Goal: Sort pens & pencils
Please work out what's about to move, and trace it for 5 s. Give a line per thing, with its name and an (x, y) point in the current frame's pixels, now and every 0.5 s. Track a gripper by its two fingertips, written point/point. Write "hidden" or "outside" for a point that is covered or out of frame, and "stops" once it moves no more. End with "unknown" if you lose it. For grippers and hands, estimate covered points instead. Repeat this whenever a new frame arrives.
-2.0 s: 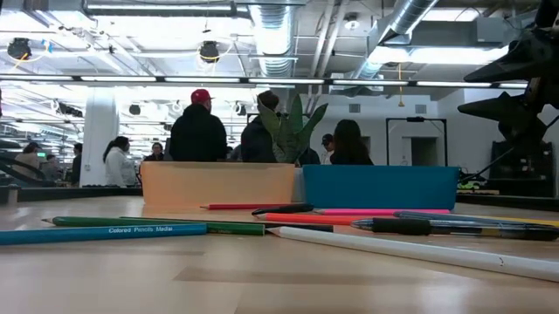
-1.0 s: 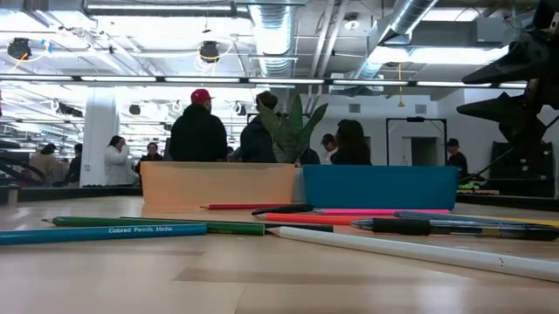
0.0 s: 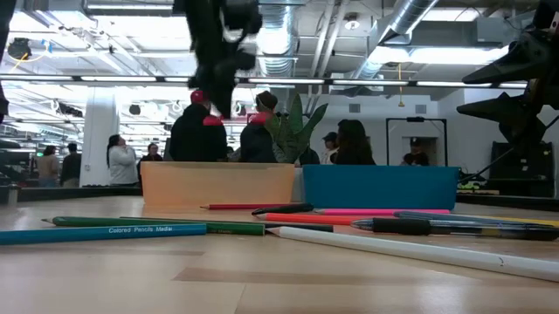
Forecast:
black pen: (283, 209) (283, 209) (283, 209) (283, 209) (283, 209) (283, 209) (283, 209) (282, 209) (278, 209) (272, 209) (266, 209)
robot's left gripper: (229, 117)/(230, 117) (202, 177)/(203, 177) (197, 198)/(197, 198) (194, 198)/(196, 198) (244, 129)/(250, 126) (279, 76)/(290, 68) (288, 99)/(305, 92) (284, 183)/(304, 181) (277, 209)/(295, 209) (291, 180)/(311, 177) (261, 195)/(277, 196)

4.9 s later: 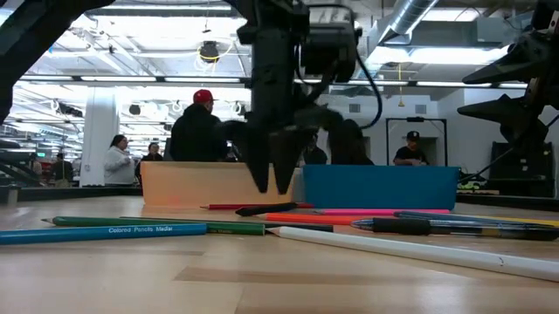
black pen: (266, 209) (266, 209) (267, 209) (281, 188) (320, 30) hidden hidden hidden hidden hidden (233, 166)
robot's left gripper: (264, 189)/(280, 190) (266, 209)/(281, 210) (268, 215)/(271, 215) (283, 189)/(284, 189) (316, 34)/(319, 32) outside outside outside outside (242, 128)/(243, 128) (234, 169)/(235, 169)

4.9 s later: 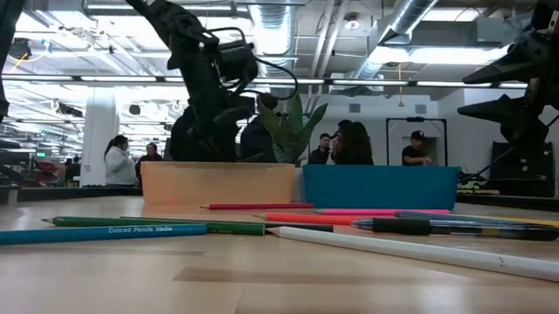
black pen: (234, 163) (228, 176) (223, 189) (218, 200) stops
robot's left gripper: (233, 168)/(234, 168) (233, 185)/(234, 185) (228, 192)/(230, 192) (233, 176)/(239, 174) (283, 87)/(290, 75) (328, 8)/outside outside outside outside outside outside

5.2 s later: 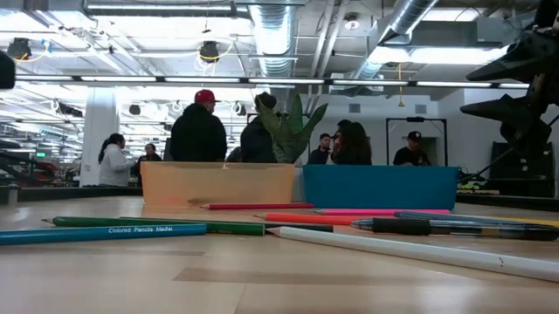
clear pen: hidden hidden hidden hidden hidden hidden hidden (258, 50) (245, 118) (227, 177) hidden
robot's left gripper: outside outside outside outside outside outside outside outside (246, 121)/(247, 121) (222, 179)/(223, 179) (217, 180)/(219, 180)

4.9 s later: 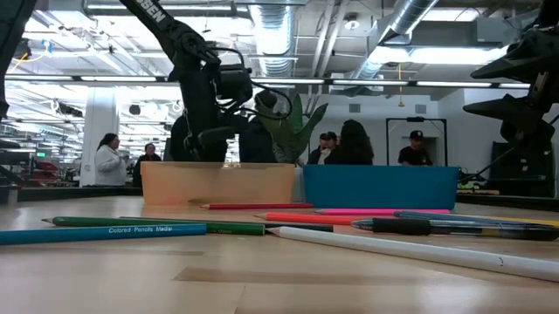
pink pencil: (383, 212) (383, 212) (383, 212) (383, 212) (383, 212) (382, 211) (359, 207) (334, 214) stops
robot's left gripper: (216, 181)/(218, 182) (235, 148)/(242, 142) outside outside outside outside outside outside outside outside outside
robot's right gripper: (471, 77)/(464, 111) (457, 3)/(446, 38) (425, 43)/(422, 57) (381, 146)/(368, 150) (377, 218)/(362, 212) (378, 221)/(376, 220) (347, 165)/(347, 165) (340, 46)/(339, 49) (325, 113)/(317, 121) (328, 207)/(314, 206) (318, 228)/(316, 227)

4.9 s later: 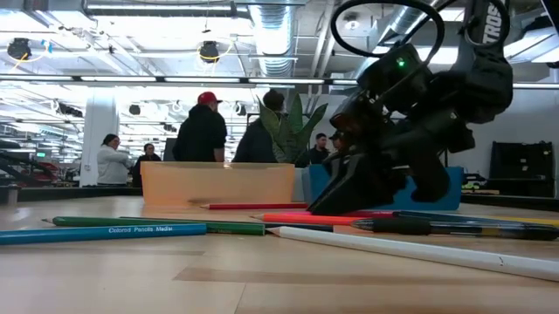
pink pencil: (332, 214) (327, 213) (325, 215) (325, 215) (324, 214) (323, 214) stops
yellow pencil: (511, 221) (511, 221) (511, 221) (511, 221) (507, 220) (496, 218) (486, 216) (484, 128) (482, 40) (479, 24) (475, 7)
robot's right gripper: (320, 229)/(315, 227) (315, 202)/(315, 202) (353, 137)/(352, 140) (488, 149)/(478, 159) (506, 205)/(496, 209) (501, 228)/(493, 228) (494, 227)/(493, 227) (488, 187)/(488, 188) (459, 35)/(458, 40) outside outside

